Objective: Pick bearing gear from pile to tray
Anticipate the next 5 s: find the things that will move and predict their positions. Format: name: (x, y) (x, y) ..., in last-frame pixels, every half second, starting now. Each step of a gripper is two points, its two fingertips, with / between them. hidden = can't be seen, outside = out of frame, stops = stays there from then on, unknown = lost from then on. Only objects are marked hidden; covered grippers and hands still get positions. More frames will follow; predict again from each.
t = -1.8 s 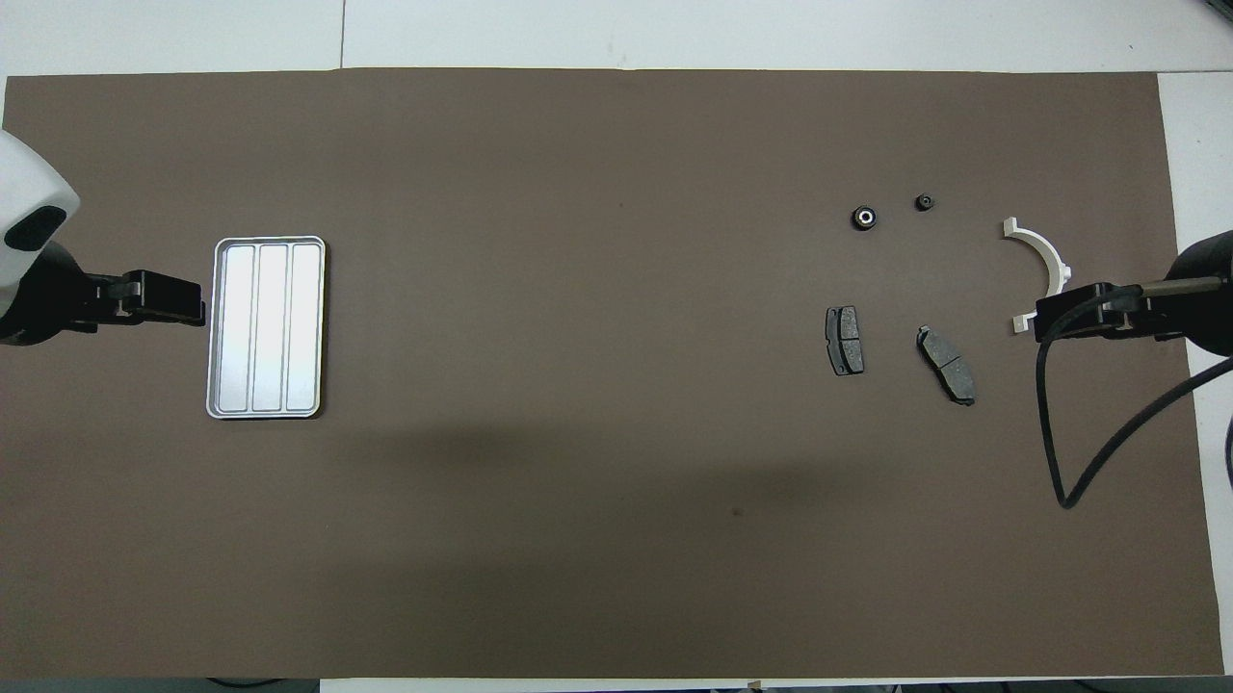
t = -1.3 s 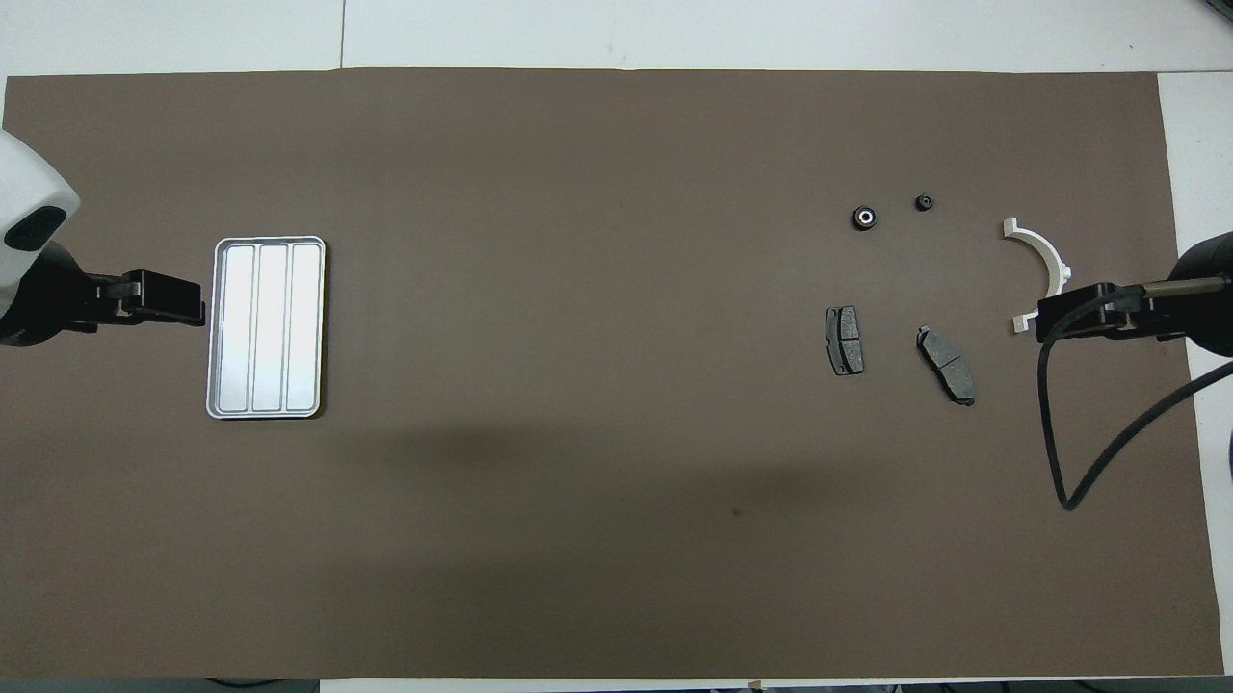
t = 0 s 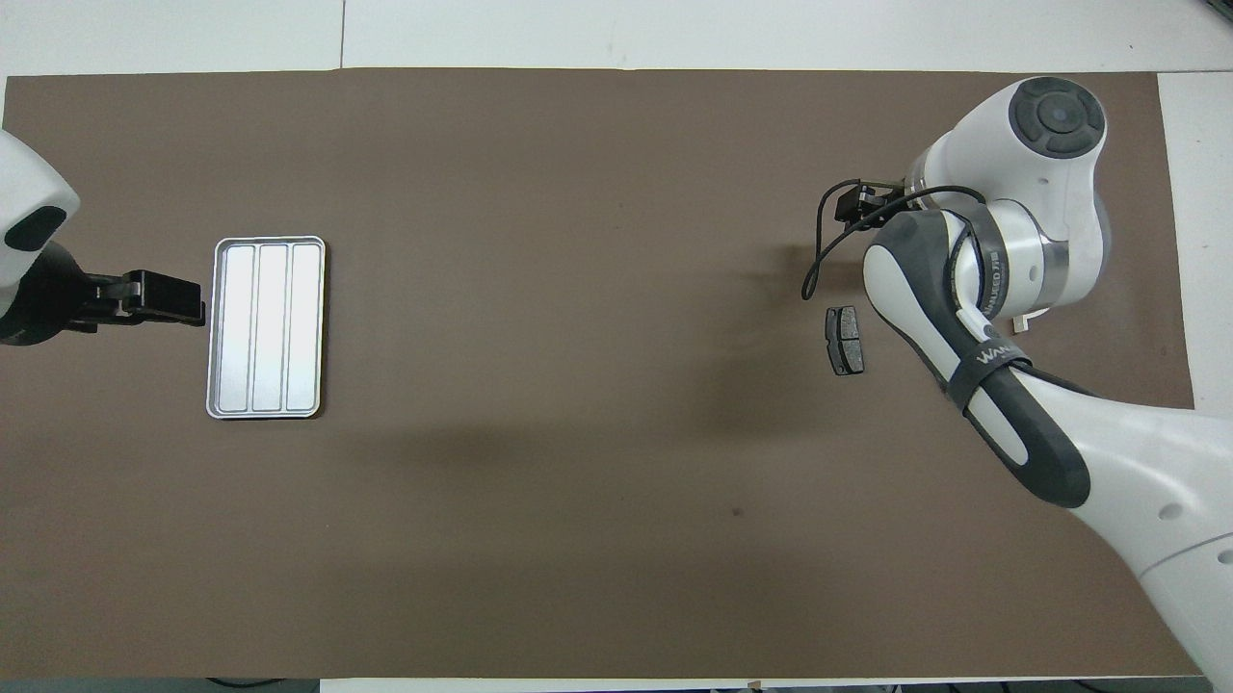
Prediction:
robot's left gripper: (191, 311)/(89, 319) (191, 311)/(89, 319) (191, 311)/(89, 319) (191, 311)/(89, 319) (191, 311)/(89, 319) (191, 311)/(89, 319) (191, 311)/(89, 319) (194, 311)/(91, 318) (179, 309)/(75, 318) (195, 316)/(90, 330) (385, 348)/(282, 361)
robot's right gripper: (909, 232)/(842, 218) (897, 228)/(835, 208) (874, 224)/(840, 211) (873, 227)/(850, 218) (884, 229)/(853, 222) (647, 321)/(621, 303) (581, 361)/(563, 345) (582, 342)/(564, 326) (589, 347)/(558, 319) (648, 328)/(595, 285) (900, 221)/(827, 190)

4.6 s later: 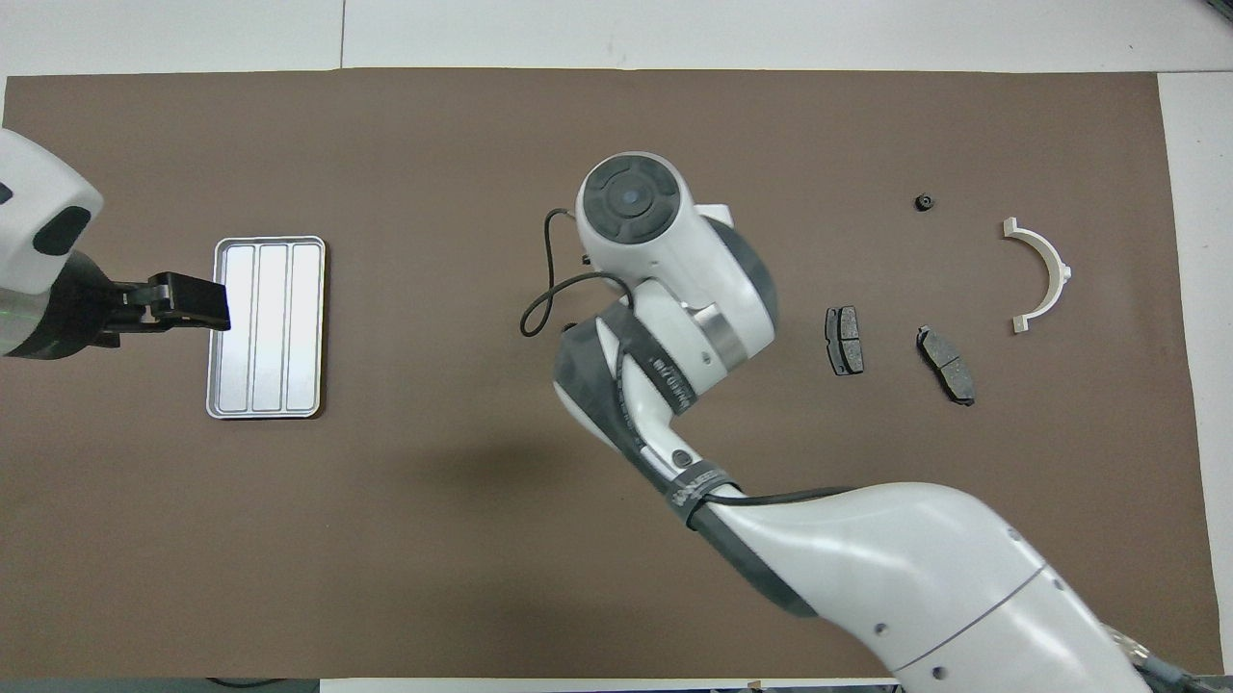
robot's left gripper: (216, 316)/(111, 332) (415, 351)/(314, 364) (559, 321)/(483, 336) (612, 326)/(544, 344) (605, 329)/(540, 345) (600, 333)/(535, 347) (586, 332)/(541, 340) (556, 304)/(530, 309) (274, 236)/(242, 237) (172, 303)/(145, 302) (263, 360)/(238, 360)
robot's right gripper: (675, 308)/(618, 266) (931, 217)/(858, 188) (959, 219)/(896, 193) (954, 215)/(894, 191) (934, 208)/(907, 196) (928, 205)/(912, 199) (959, 213)/(941, 209) (973, 241)/(949, 237) (842, 273)/(820, 264) (628, 327)/(612, 315) (573, 362)/(559, 351)

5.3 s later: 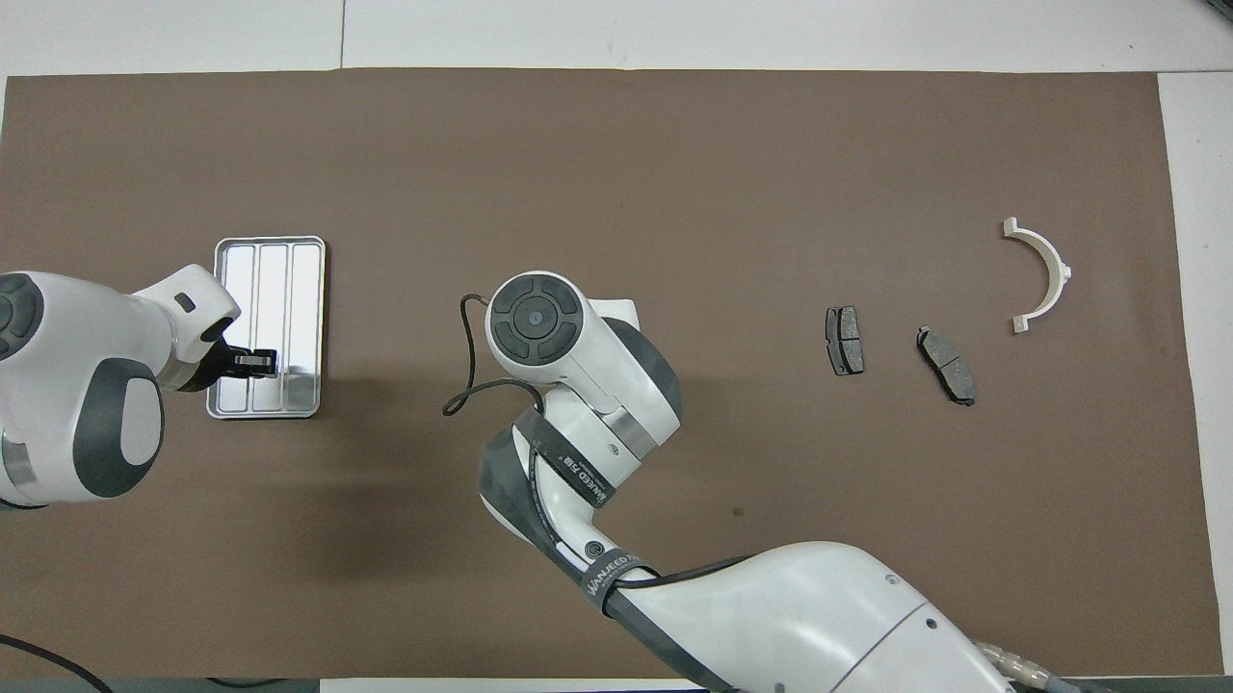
robot's left gripper: (269, 371)/(244, 371) (269, 370)/(244, 370) (274, 368)/(250, 369) (278, 367)/(251, 367) (281, 321)/(205, 323) (495, 332)/(415, 343) (564, 331)/(495, 344) (580, 329)/(515, 344) (579, 334)/(519, 346) (566, 338)/(532, 346) (523, 309)/(506, 313)
robot's right gripper: (568, 358)/(555, 348) (564, 352)/(551, 342) (602, 348)/(557, 309) (775, 239)/(702, 201) (997, 178)/(910, 177) (1041, 178)/(952, 175) (1066, 179)/(975, 175) (1123, 245)/(1019, 246) (1134, 303)/(1025, 306) (1124, 307)/(1015, 310) (1119, 297)/(1013, 301)

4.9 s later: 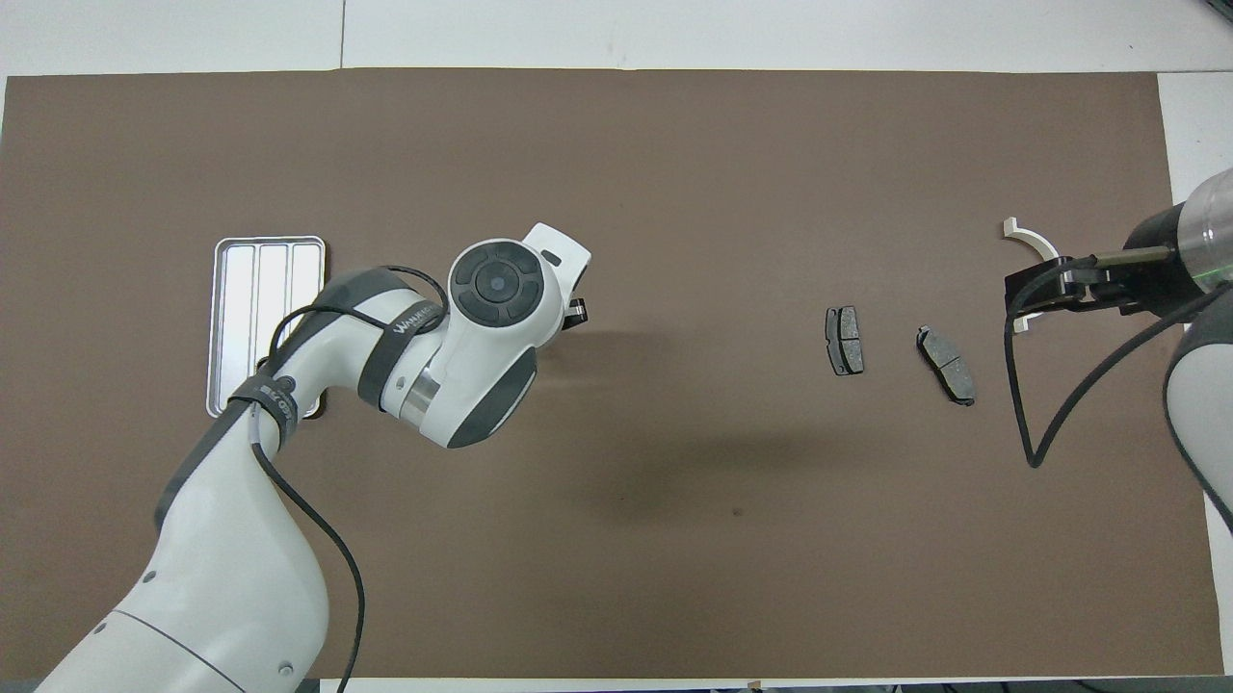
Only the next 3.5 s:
robot's left gripper: (541, 324)/(524, 328) (279, 234)/(259, 236) (227, 261)/(209, 262) (264, 270)/(247, 270) (271, 277)/(254, 278) (273, 274)/(221, 276) (156, 217)/(62, 227) (174, 293)/(71, 309)
robot's right gripper: (1121, 303)/(1014, 306) (1119, 292)/(1014, 295) (1124, 292)/(1019, 294) (1125, 292)/(1020, 294) (1131, 290)/(1024, 293) (1217, 299)/(1095, 300) (1179, 314)/(1064, 316) (1138, 327)/(1030, 330)

